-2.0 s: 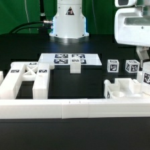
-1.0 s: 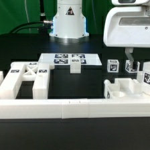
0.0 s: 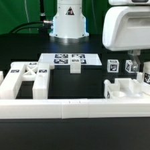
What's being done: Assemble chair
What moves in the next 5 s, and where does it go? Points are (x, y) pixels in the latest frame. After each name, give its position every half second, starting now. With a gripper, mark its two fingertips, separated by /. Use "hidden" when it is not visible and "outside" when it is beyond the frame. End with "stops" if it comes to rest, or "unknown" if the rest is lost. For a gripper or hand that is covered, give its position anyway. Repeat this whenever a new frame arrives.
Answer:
gripper: (142, 71)/outside (147, 70)/outside (148, 68)/outside outside (142, 66)/outside (139, 68)/outside (135, 71)/outside (138, 71)/outside (145, 71)/outside (146, 68)/outside (148, 67)/outside

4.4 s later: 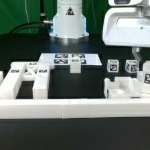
gripper: (145, 69)/outside (148, 67)/outside (143, 66)/outside (139, 67)/outside (137, 67)/outside (129, 70)/outside (135, 69)/outside (143, 68)/outside (142, 68)/outside (146, 67)/outside (148, 66)/outside

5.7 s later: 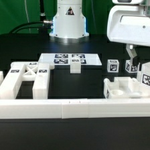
white chair seat: (130, 90) (130, 90) (130, 90) (129, 90) (129, 90) (125, 89) (118, 88) (121, 89) stops
white chair leg: (148, 79) (148, 79) (148, 79) (148, 80) (148, 80) (144, 80) (135, 80) (139, 80) stops
gripper: (139, 65)/outside (137, 67)/outside (139, 71)/outside (144, 71)/outside (145, 71)/outside (141, 70)/outside (131, 68)/(146, 71) (106, 46)/(139, 49) (100, 45)/(133, 49) (72, 49)/(101, 51) (61, 54)/(88, 57)

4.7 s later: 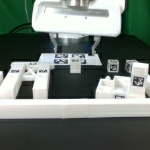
white chair leg: (76, 64) (76, 64) (76, 64) (76, 64) (76, 64) (76, 64) (75, 63) (75, 60) (74, 54) (78, 51) (81, 53)
gripper: (61, 54)/(87, 57) (59, 56)/(85, 57) (60, 56)/(85, 56) (63, 59)/(87, 58) (64, 60)/(87, 60) (64, 64)/(86, 63) (66, 65)/(83, 65) (70, 63)/(79, 63) (68, 45)/(79, 45) (68, 55)/(80, 54) (75, 51)/(88, 51)

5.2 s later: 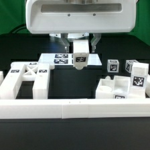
white chair leg: (81, 54) (92, 60) (95, 63) (106, 68) (104, 69) (107, 73) (108, 75) (107, 75) (106, 75) stops
gripper: (73, 52)/(87, 51) (85, 54)/(100, 54) (89, 57)/(104, 57) (100, 61)/(114, 62) (98, 62)/(112, 62) (100, 67)/(114, 67) (101, 69)/(114, 70) (87, 66)/(117, 67) (82, 59)/(115, 60) (84, 62)/(117, 62) (86, 65)/(119, 65)

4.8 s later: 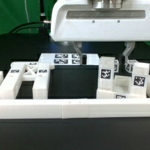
white chair seat: (121, 89) (120, 88) (123, 88) (127, 88) (128, 88) stops
white chair leg: (139, 80) (137, 79) (141, 78) (146, 77) (147, 77) stops
white chair leg: (106, 75) (104, 75) (107, 74) (112, 74) (116, 75) (118, 76) stops
gripper: (87, 64)/(119, 64) (95, 65)/(114, 65) (97, 65)/(112, 65) (104, 65)/(118, 66) (106, 64)/(115, 67) (110, 63)/(115, 67) (112, 60)/(129, 67) (107, 64)/(136, 68) (104, 67)/(137, 69) (103, 68)/(136, 68) (112, 68)/(126, 68)

